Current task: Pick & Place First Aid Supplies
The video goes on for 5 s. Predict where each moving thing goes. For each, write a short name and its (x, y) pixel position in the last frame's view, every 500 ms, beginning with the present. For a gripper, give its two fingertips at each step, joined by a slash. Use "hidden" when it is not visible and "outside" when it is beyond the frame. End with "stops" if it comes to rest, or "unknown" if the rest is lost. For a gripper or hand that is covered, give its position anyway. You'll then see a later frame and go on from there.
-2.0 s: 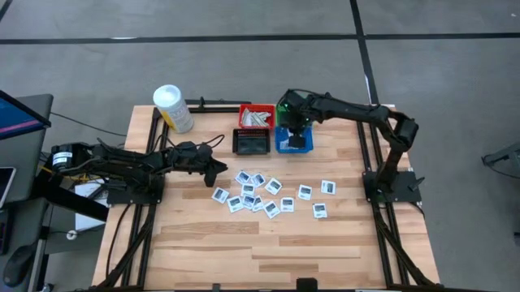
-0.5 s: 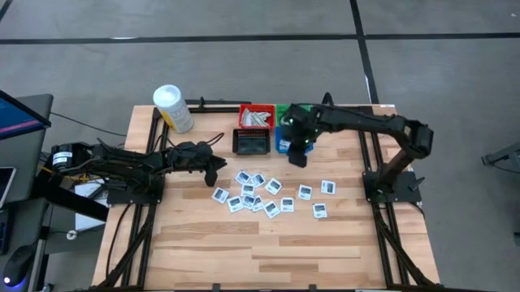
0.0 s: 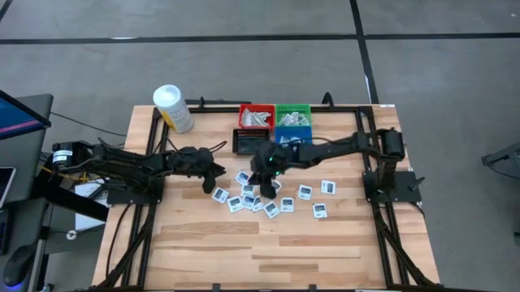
white wipe packet with blue label: (248, 201) (248, 201) (248, 201) (247, 200) hidden hidden (298, 140) (299, 140) hidden (299, 140) (299, 140)
robot's right gripper: (249, 183)/(249, 181) (247, 195)/(248, 187) (250, 204)/(252, 196) (251, 202)/(252, 199) (250, 192)/(250, 192) (275, 152)/(275, 152) (294, 132)/(294, 131) (294, 132)/(296, 128) (266, 160)/(266, 156) (255, 178)/(255, 174) (256, 179)/(257, 175)

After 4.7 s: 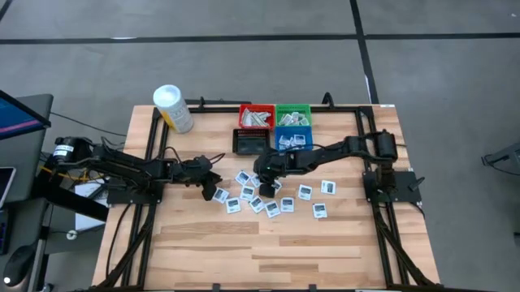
white wipe packet with blue label: (258, 180) (258, 180) (254, 180) (252, 181) (255, 175) (278, 147) (291, 143) stops
robot's right gripper: (256, 179)/(257, 175) (257, 179)/(258, 176) (258, 187)/(260, 179) (257, 185)/(258, 182) (254, 174)/(254, 174) (278, 137)/(278, 137) (291, 134)/(293, 132) (277, 139)/(281, 134) (248, 166)/(250, 161) (239, 182)/(241, 177) (246, 190)/(247, 186)

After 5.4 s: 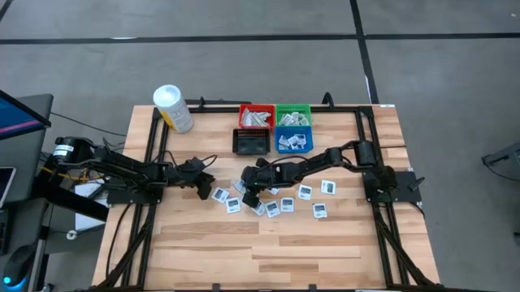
white wipe packet with blue label: (242, 186) (255, 147) (278, 145) hidden hidden (303, 144) stops
white packet with dark teal label: (220, 195) (220, 195) (220, 195) (220, 195) (220, 195) (220, 195) (230, 194) (237, 183) (243, 167) (249, 150) (251, 143)
robot's left gripper: (213, 178)/(215, 180) (213, 178)/(215, 180) (214, 177)/(215, 180) (214, 177)/(216, 179) (221, 179)/(222, 182) (221, 184)/(220, 191) (228, 188)/(227, 194) (235, 183)/(235, 183) (242, 133)/(242, 134) (251, 131)/(251, 132) (250, 132)/(253, 135)
robot's right gripper: (247, 187)/(247, 187) (258, 147)/(258, 147) (291, 135)/(291, 135) (292, 139)/(293, 137) (296, 142)/(301, 134) (306, 138)/(311, 129) (317, 151)/(322, 144) (321, 157)/(325, 149) (325, 154)/(328, 147) (325, 155)/(328, 149) (329, 164)/(334, 157)

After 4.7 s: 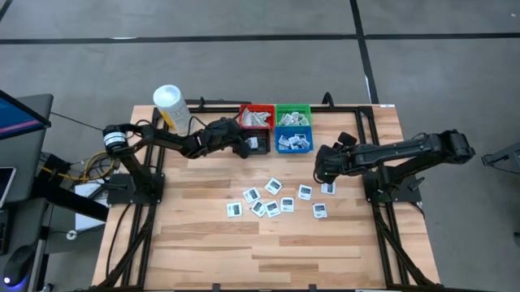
white packet with dark teal label: (320, 211) (320, 211) (320, 211) (318, 211) (315, 211) (302, 204) (279, 179) (271, 152) (270, 146) (267, 146) (262, 148)
robot's left gripper: (250, 131)/(252, 133) (251, 138)/(254, 142) (255, 151)/(257, 155) (254, 151)/(256, 155) (251, 143)/(252, 147) (251, 144)/(252, 148) (251, 152)/(251, 155) (251, 150)/(252, 152) (261, 151)/(261, 153) (263, 145)/(263, 147) (263, 146)/(264, 148)
robot's right gripper: (326, 156)/(329, 150) (331, 175)/(335, 169) (319, 203)/(321, 198) (324, 209)/(325, 203) (320, 208)/(321, 204) (305, 203)/(305, 203) (280, 175)/(280, 175) (275, 146)/(275, 146) (275, 140)/(275, 140) (271, 141)/(271, 141) (268, 145)/(268, 145)

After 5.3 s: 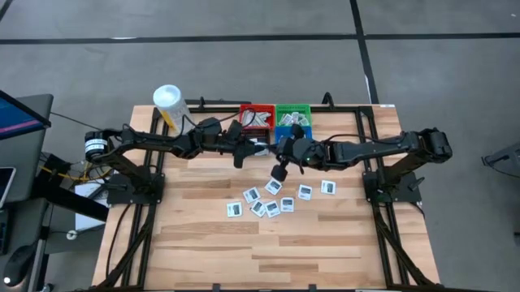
white packet with dark teal label: (262, 149) (256, 139) (252, 140) (248, 142) (246, 143) (246, 143) (246, 143) (246, 143) (246, 143) hidden hidden
white packet with dark teal label: (328, 187) (328, 187) (328, 187) (328, 187) (324, 188) (317, 189) (310, 191) (279, 161) (275, 157) stops
robot's left gripper: (264, 148)/(264, 148) (259, 138)/(259, 138) (245, 134)/(245, 135) (243, 135)/(246, 139) (244, 138)/(247, 141) (244, 138)/(247, 141) (249, 151)/(251, 154) (251, 156)/(253, 158) (258, 155)/(259, 156) (266, 153)/(267, 154) (269, 152)/(270, 153)
robot's right gripper: (267, 147)/(267, 147) (270, 156)/(274, 149) (289, 162)/(293, 156) (292, 162)/(296, 156) (324, 183)/(326, 177) (322, 190)/(325, 186) (308, 190)/(308, 190) (276, 165)/(276, 165) (272, 159)/(272, 159) stops

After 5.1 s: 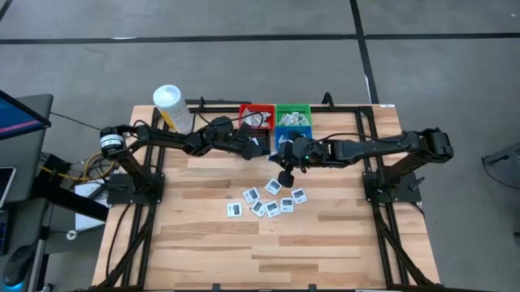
white packet with dark teal label: (275, 157) (273, 157) (271, 154) (264, 144) (258, 144) (253, 144) stops
white packet with dark teal label: (299, 195) (299, 195) (299, 195) (299, 195) (299, 195) (299, 195) (299, 195) (298, 195) (294, 194) (291, 193) (288, 192)
robot's left gripper: (269, 152)/(270, 153) (269, 153)/(269, 153) (269, 151)/(269, 151) (257, 139)/(257, 140) (250, 137)/(251, 139) (248, 142)/(251, 145) (251, 148)/(254, 152) (253, 153)/(256, 157) stops
robot's right gripper: (270, 158)/(270, 158) (269, 158)/(269, 158) (268, 160)/(269, 156) (276, 170)/(279, 163) (282, 178)/(284, 171) (299, 188)/(302, 180) (301, 190)/(304, 183) (301, 191)/(304, 184) (300, 187)/(301, 187) (284, 183)/(284, 183) (288, 185)/(289, 183)

